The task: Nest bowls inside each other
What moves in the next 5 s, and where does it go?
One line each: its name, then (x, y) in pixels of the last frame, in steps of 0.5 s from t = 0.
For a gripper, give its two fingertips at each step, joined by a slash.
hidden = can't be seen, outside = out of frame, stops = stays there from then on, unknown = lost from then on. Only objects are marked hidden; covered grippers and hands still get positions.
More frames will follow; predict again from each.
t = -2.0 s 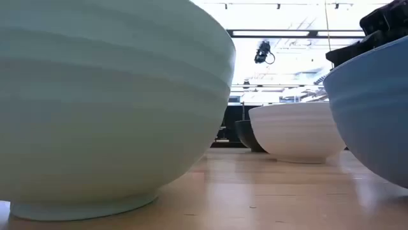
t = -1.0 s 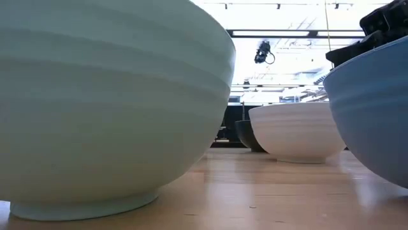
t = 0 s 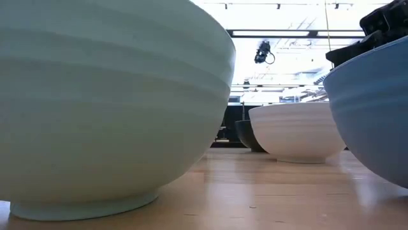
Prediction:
white bowl: (301, 131) (301, 131) (301, 131) (301, 131) (301, 131) (306, 126) (308, 130) (309, 131) (308, 130) (300, 119) (293, 109)
robot's left gripper: (113, 58)/(113, 57) (113, 58)/(113, 57) (113, 46)/(112, 45) (113, 44)/(112, 43) (114, 53)/(113, 51) (113, 60)/(113, 58) (113, 61)/(112, 58) (113, 61)/(112, 59) (113, 64)/(112, 62) stops
robot's right gripper: (327, 58)/(325, 58) (326, 58)/(325, 58) (320, 43)/(319, 44) (320, 48)/(319, 52) (317, 78)/(318, 86) (327, 116)/(330, 120) (326, 106)/(328, 111) (335, 112)/(339, 115) (339, 128)/(343, 129) (332, 131)/(333, 131) (300, 110)/(300, 110)

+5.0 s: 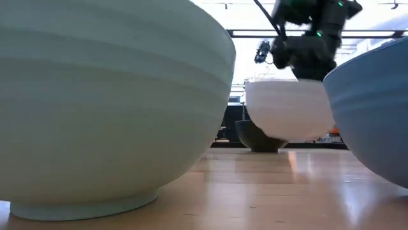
white bowl: (293, 109) (256, 80) (260, 119) (256, 120) (262, 124) (259, 127) (254, 126) stops
black bowl: (265, 135) (265, 135) (263, 135) (256, 135) (261, 135) (259, 134) (254, 134) stops
robot's right gripper: (300, 110)/(300, 110) (270, 83)/(270, 83) (275, 113)/(276, 113) (267, 112)/(267, 112) (279, 113)/(279, 113) (275, 122)/(276, 122) (271, 116)/(273, 117) (269, 111)/(273, 112) (271, 94)/(272, 95) (277, 106)/(277, 107) (275, 109)/(275, 109)

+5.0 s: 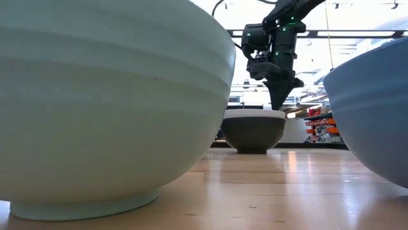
black bowl: (252, 134) (252, 134) (252, 134) (252, 134) (252, 134) (252, 134) (252, 134) (252, 134) (252, 134) (254, 134) (261, 134)
robot's left gripper: (113, 64)/(113, 64) (113, 76)/(112, 74) (137, 67)/(137, 66) (160, 95)/(161, 94) (164, 117)/(166, 116) (168, 123)/(173, 121) (159, 116)/(164, 115) (158, 125)/(163, 124) (158, 136)/(163, 136) (178, 124)/(178, 123) (192, 89)/(193, 89)
robot's right gripper: (275, 109)/(275, 109) (273, 105)/(274, 105) (276, 99)/(279, 100) (276, 63)/(278, 66) (284, 18)/(284, 23) (287, 17)/(286, 22) outside/(292, 5) outside outside outside outside

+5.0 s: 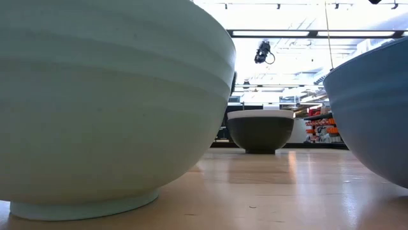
white bowl: (261, 127) (261, 127) (261, 127) (261, 127) (261, 127) (259, 127) (248, 127) (224, 126) stops
black bowl: (261, 134) (261, 134) (261, 134) (261, 134) (261, 134) (259, 134) (248, 134) (224, 134) stops
black bowl: (205, 91) (224, 75) (233, 82) (243, 65) (241, 66) (240, 67) (237, 68) (227, 77) (222, 92) (223, 105) (225, 114)
robot's left gripper: (192, 89)/(193, 89) (210, 82)/(210, 81) (219, 90)/(219, 89) (225, 76)/(226, 76) (225, 77)/(225, 77) (223, 77)/(224, 77) (220, 79)/(221, 79) (210, 85)/(210, 85) (204, 96)/(205, 96) (206, 106)/(206, 105) (206, 115)/(207, 114)
robot's right gripper: outside outside (315, 41)/(315, 41) (320, 81)/(320, 81) (319, 114)/(319, 114) (294, 127)/(294, 127) (275, 136)/(275, 136) (255, 126)/(255, 126) (273, 97)/(273, 97) (284, 73)/(284, 73) (284, 75)/(284, 75)

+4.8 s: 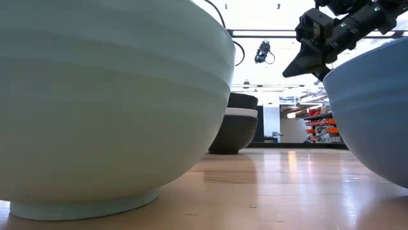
white bowl: (224, 126) (226, 125) (233, 123) stops
black bowl: (224, 134) (226, 134) (233, 134) stops
black bowl: (224, 111) (226, 119) (232, 116) stops
robot's left gripper: (206, 113)/(207, 113) (210, 109)/(214, 107) (214, 101)/(219, 99) (187, 94)/(190, 92) (180, 78)/(181, 76) (176, 74)/(178, 73) (173, 82)/(174, 82) (171, 83)/(172, 83) (169, 61)/(170, 60) (163, 39)/(164, 38) (139, 48)/(140, 48)
robot's right gripper: (284, 75)/(284, 76) (284, 75)/(284, 76) (285, 75)/(285, 78) (292, 76)/(293, 80) (304, 74)/(304, 78) (313, 70)/(312, 74) (351, 54)/(350, 60) (387, 65)/(385, 69) outside outside outside

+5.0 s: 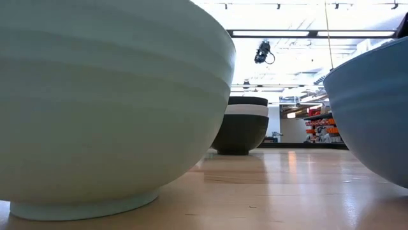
blue bowl: (384, 112) (384, 112) (382, 109) (382, 111) (380, 114) (358, 97) (291, 58) (230, 49) (226, 66) (225, 83) (231, 98)
robot's left gripper: (139, 48)/(140, 48) (120, 67)/(121, 66) (116, 79)/(117, 79) (118, 80)/(118, 80) (119, 80)/(119, 80) (121, 79)/(122, 79) (122, 79)/(122, 78) stops
robot's right gripper: outside outside outside outside (401, 125)/(399, 126) (348, 111)/(348, 111) (284, 81)/(284, 81) (241, 54)/(241, 55) (235, 73)/(235, 73) (244, 84)/(244, 84) (247, 97)/(247, 97)

